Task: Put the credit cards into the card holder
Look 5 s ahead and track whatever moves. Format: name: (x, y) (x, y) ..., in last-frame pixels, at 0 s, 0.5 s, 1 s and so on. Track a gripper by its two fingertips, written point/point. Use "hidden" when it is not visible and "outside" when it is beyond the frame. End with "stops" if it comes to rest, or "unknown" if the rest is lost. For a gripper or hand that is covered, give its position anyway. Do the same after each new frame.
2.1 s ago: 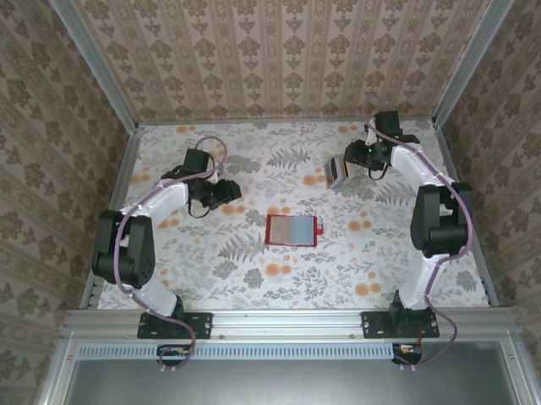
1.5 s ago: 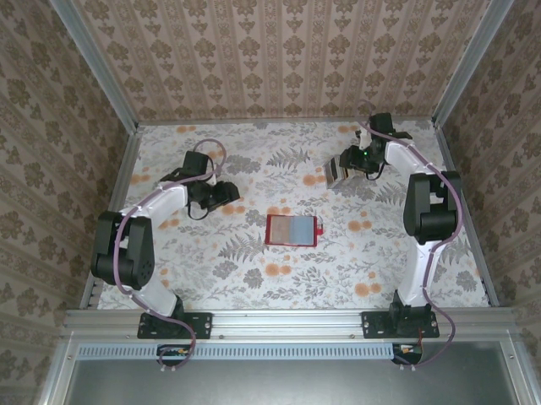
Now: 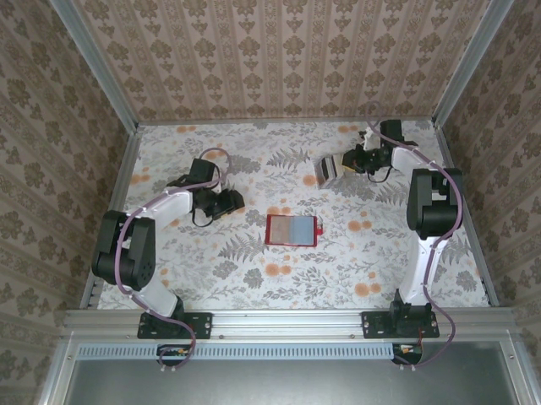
gold credit card: (340, 165) (343, 168) (336, 193) (306, 230) (299, 231) (301, 232) (300, 231) (299, 231) (295, 231) (295, 233) (300, 237)
robot's left gripper: (230, 212)/(242, 206) (239, 213)/(250, 209) (256, 223)/(268, 224) (257, 229)/(269, 230) (261, 226)/(273, 225) (266, 228)/(276, 228) (266, 228)/(275, 228) (266, 228)/(270, 228) stops
robot's right gripper: (340, 163)/(341, 165) (348, 163)/(348, 164) (342, 193)/(342, 193) (313, 232)/(313, 233) (302, 226)/(302, 226) (310, 231)/(310, 231) (308, 230)/(308, 230) (306, 232)/(306, 232) (302, 227)/(303, 227) (306, 233)/(306, 233) (308, 237)/(308, 237)

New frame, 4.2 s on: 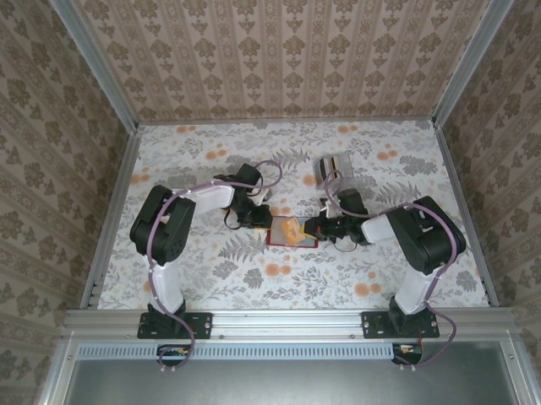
gold credit card: (292, 231) (297, 235) (302, 239) (302, 237) (300, 234) (298, 231) (295, 230) (292, 228) (287, 232) (281, 235) (283, 240)
robot's right gripper: (301, 230)/(301, 231) (307, 235)/(307, 235) (309, 238)/(309, 239) (309, 236)/(309, 237) (307, 233)/(308, 233) (305, 231)/(305, 231) (302, 231)/(303, 231) (299, 229)/(299, 229) (294, 231)/(296, 233) (287, 237)/(289, 238) (286, 238)/(292, 241)

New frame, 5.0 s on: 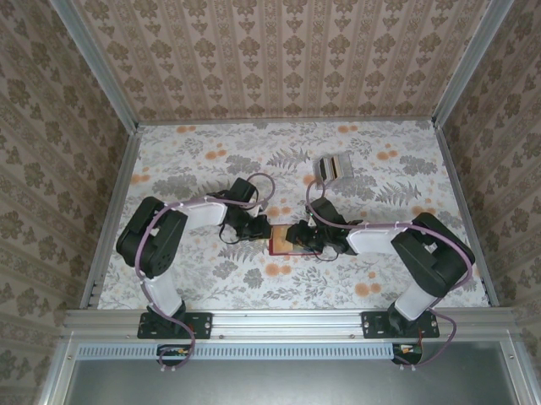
robot's left gripper: (267, 239)/(269, 239) (268, 244)/(270, 244) (266, 245)/(268, 244) (257, 245)/(260, 244) (258, 247)/(260, 246) (257, 248)/(260, 247) (257, 250)/(260, 248) (257, 249)/(260, 248) (257, 246)/(260, 245) (250, 244)/(254, 241) (247, 235)/(257, 231)
robot's right gripper: (286, 238)/(292, 241) (285, 243)/(291, 245) (288, 243)/(295, 245) (300, 245)/(313, 249) (302, 249)/(315, 253) (302, 250)/(313, 253) (302, 249)/(312, 251) (298, 246)/(304, 247) (288, 243)/(289, 244) (267, 246)/(277, 247) (301, 206)/(314, 210)

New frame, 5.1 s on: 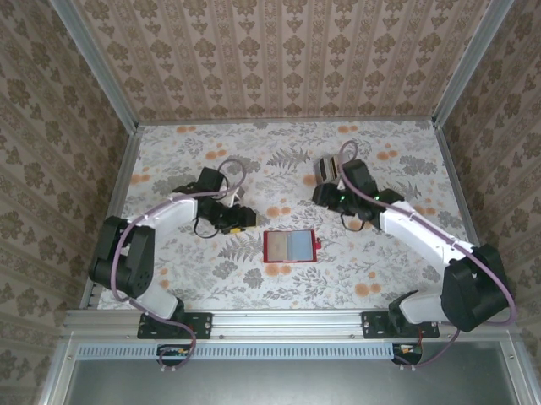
clear plastic card box: (332, 170) (332, 170) (332, 170) (330, 170) (328, 171) (325, 171) (323, 171) stops
gold card with black stripe: (336, 167) (336, 167) (336, 167) (334, 169) (330, 169) (327, 169) stops
robot's left gripper: (244, 229)/(256, 225) (223, 202)/(243, 196) (215, 199)/(240, 192) (214, 199)/(239, 192) (214, 200)/(239, 193) (215, 204)/(239, 197) (214, 205)/(239, 198) (215, 206)/(239, 199) (217, 207)/(241, 199) stops
robot's right gripper: (315, 196)/(329, 201) (336, 157)/(349, 162) (332, 161)/(345, 165) (327, 163)/(337, 167) (325, 165)/(335, 169) (323, 168)/(329, 171) (321, 167)/(327, 170) stops

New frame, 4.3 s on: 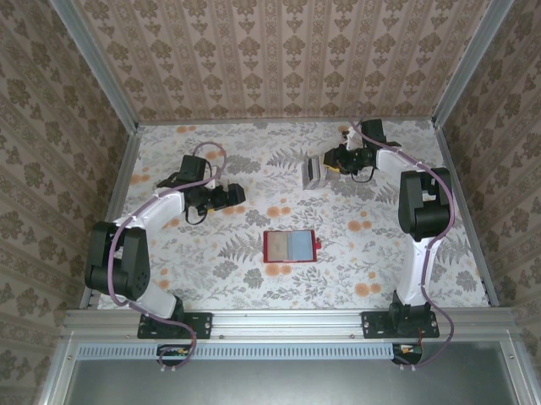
robot's right gripper: (321, 163)/(326, 166) (323, 165)/(325, 167) (326, 166)/(326, 166) (326, 168)/(329, 169) (323, 165)/(335, 168) (324, 168)/(337, 167) (322, 171)/(335, 168) (323, 172)/(337, 167) (329, 170)/(339, 165) (332, 167)/(339, 164) (334, 165)/(336, 164)

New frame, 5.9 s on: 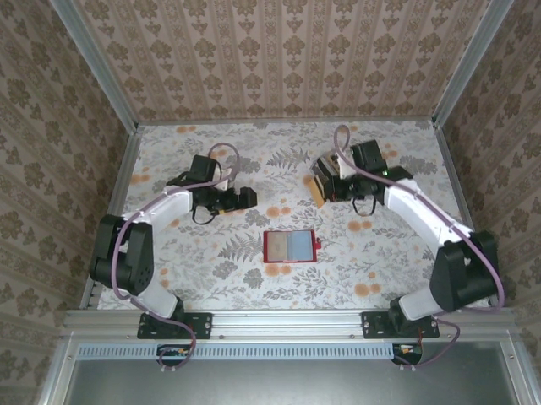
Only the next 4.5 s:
gold card with black stripe: (318, 191) (302, 242) (298, 245) (297, 246) (292, 244) (287, 245) (281, 244) (275, 243) (273, 244) (275, 248)
robot's left gripper: (233, 208)/(255, 203) (245, 237)/(266, 239) (247, 245)/(266, 249) (251, 247)/(265, 251) (253, 248)/(264, 251) (258, 250)/(267, 253) (262, 252)/(269, 255) (262, 253)/(269, 256) (258, 249)/(265, 252) (249, 245)/(259, 245)
robot's right gripper: (324, 192)/(324, 192) (311, 241)/(311, 241) (307, 246)/(307, 246) (306, 244)/(306, 244) (301, 244)/(301, 244) (298, 246)/(298, 246) (293, 243)/(293, 243) (282, 243)/(283, 243) (284, 246)/(292, 248) (294, 227)/(309, 225)

